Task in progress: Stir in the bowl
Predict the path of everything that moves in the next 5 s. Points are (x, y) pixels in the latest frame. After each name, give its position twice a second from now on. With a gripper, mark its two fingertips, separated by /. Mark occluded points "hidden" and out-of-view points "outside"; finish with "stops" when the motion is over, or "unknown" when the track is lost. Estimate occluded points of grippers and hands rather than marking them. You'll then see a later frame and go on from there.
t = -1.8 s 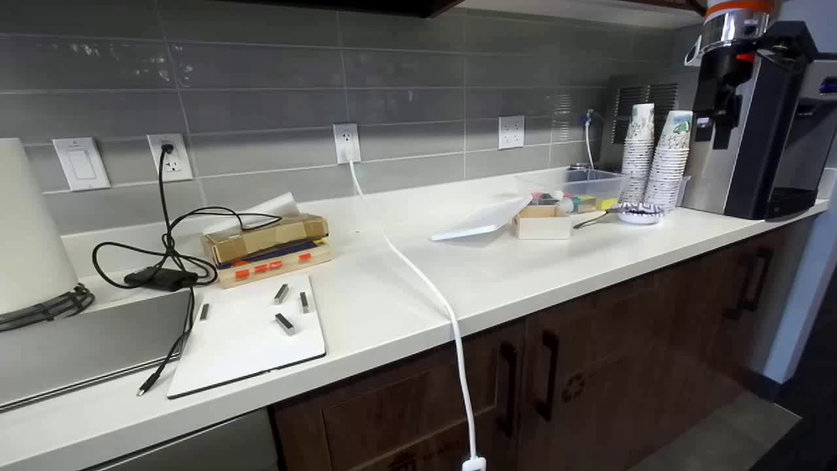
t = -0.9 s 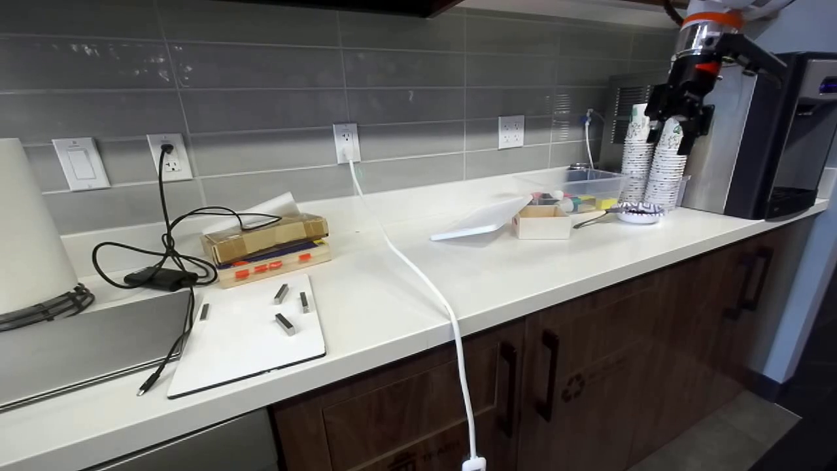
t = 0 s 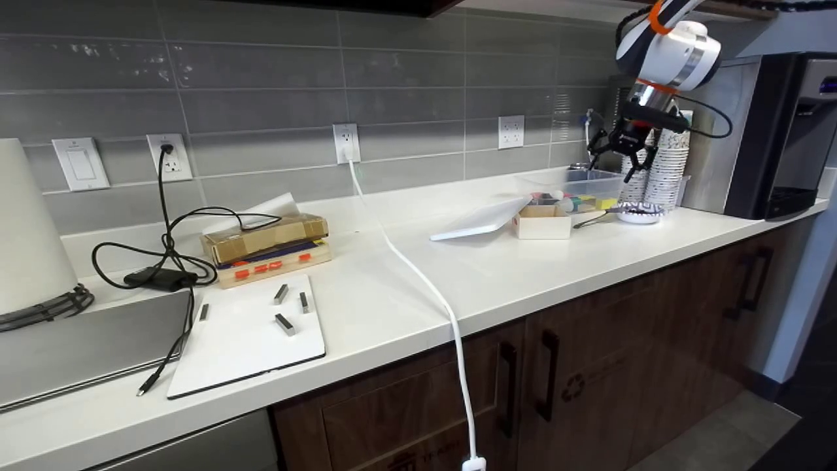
metal spoon: (599, 217) (599, 217) (599, 217) (599, 217) (600, 218) (602, 218) (605, 211) (613, 197) (623, 187) (628, 192) (627, 196)
gripper: (624, 182)/(591, 170) (608, 197)/(578, 185) (604, 214)/(580, 203) (597, 224)/(576, 214) (595, 227)/(583, 222) (593, 227)/(591, 226) (595, 222)/(592, 220) (604, 195)/(602, 193) (613, 183)/(610, 181) (618, 185)/(615, 184) (616, 191)/(613, 189)

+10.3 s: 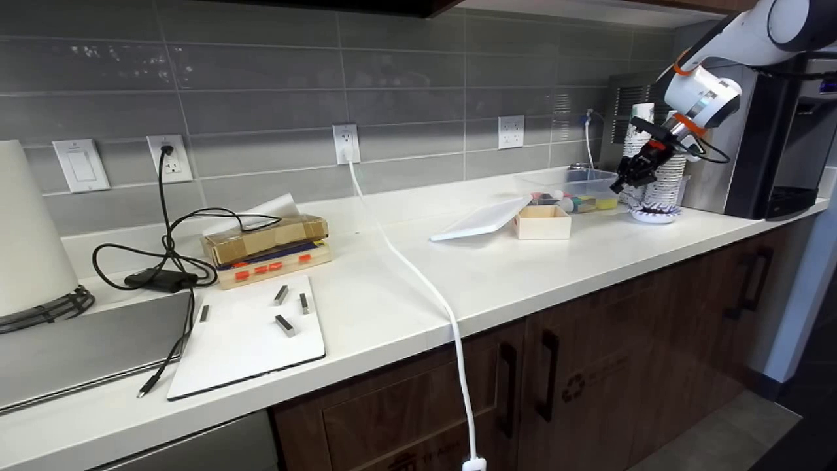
gripper: (615, 193)/(613, 191) (610, 194)/(607, 192) (626, 195)/(623, 194) (630, 199)/(628, 197) (621, 199)/(618, 197) (616, 203)/(613, 201) (627, 203)/(624, 202) (626, 200)/(624, 199) (618, 201)/(616, 199) (618, 210)/(615, 208) (621, 219)/(612, 214)

